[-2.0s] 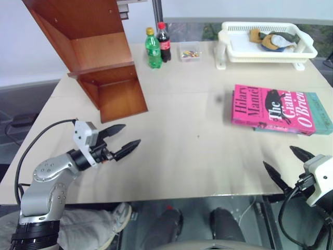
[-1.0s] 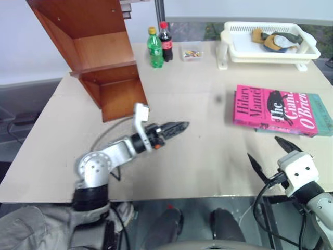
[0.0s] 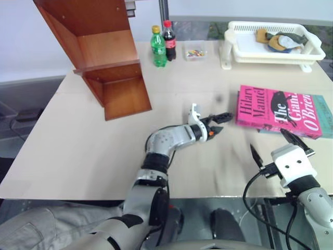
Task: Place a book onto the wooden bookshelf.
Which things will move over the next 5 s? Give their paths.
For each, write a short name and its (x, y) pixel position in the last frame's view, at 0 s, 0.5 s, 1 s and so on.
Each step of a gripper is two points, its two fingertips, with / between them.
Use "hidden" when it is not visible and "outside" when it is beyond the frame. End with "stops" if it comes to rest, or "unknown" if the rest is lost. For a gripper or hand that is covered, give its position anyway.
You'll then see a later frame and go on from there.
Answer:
pink book: (278, 111) (276, 109) (272, 108) (266, 106) (253, 103) (242, 98) (245, 98) (245, 98) (245, 98) (247, 95) (257, 93)
teal book: (295, 115) (293, 113) (288, 110) (283, 109) (269, 111) (259, 114) (260, 115) (260, 115) (260, 115) (258, 115) (257, 114)
left gripper: (224, 128)/(233, 115) (217, 122)/(229, 126) (213, 118)/(226, 134) (207, 116)/(218, 137) (202, 115)/(213, 135) (203, 113)/(213, 128) (215, 106)/(220, 105) (229, 109)/(233, 102) (229, 108)/(233, 99) (229, 105)/(231, 98) (233, 98)/(236, 92)
right gripper: (250, 144)/(280, 129) outside outside (323, 126)/(327, 123) (308, 138)/(310, 131) (280, 144)/(287, 140) (262, 151)/(285, 140) (242, 140)/(267, 125) (246, 138)/(272, 124) (248, 140)/(276, 127) (248, 138)/(276, 123)

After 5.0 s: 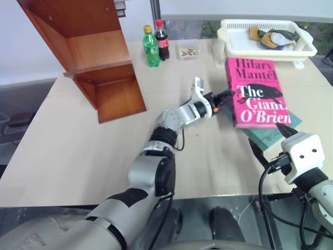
pink book: (257, 93) (245, 96) (241, 98) (243, 97) (241, 94) (235, 84) (234, 52) (200, 7) (125, 27) (104, 47) (87, 61)
teal book: (257, 114) (258, 115) (258, 115) (257, 114) (257, 114) (257, 114) (257, 114) (257, 114) (251, 111) (248, 109) (244, 107)
left gripper: (233, 98)/(236, 92) (221, 101)/(222, 95) (224, 105)/(226, 98) (231, 107)/(236, 100) (231, 107)/(236, 101) (223, 104)/(226, 99) (207, 78)/(211, 79) (168, 9)/(173, 16) (108, 22)/(113, 30) (89, 43)/(93, 51) (74, 58)/(78, 67)
right gripper: (248, 138)/(276, 123) (244, 137)/(270, 122) (246, 139)/(272, 124) (248, 141)/(275, 126) (250, 142)/(277, 128) (252, 142)/(280, 127) (244, 134)/(271, 117) (214, 118)/(236, 99) (204, 108)/(223, 86) (207, 102)/(224, 75) (206, 98)/(222, 68)

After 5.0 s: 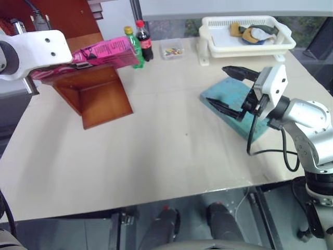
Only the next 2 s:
pink book: (87, 61) (87, 62) (87, 62) (93, 58) (105, 56)
teal book: (244, 107) (244, 107) (246, 108) (248, 109) (254, 112)
left gripper: (74, 58)/(78, 67) (69, 57)/(74, 68) (46, 47)/(60, 66) (122, 87)/(133, 101) (120, 129)/(139, 143)
right gripper: (206, 98)/(222, 68) (203, 97)/(219, 68) (203, 99)/(219, 70) (205, 104)/(220, 76) (235, 148)/(252, 129)

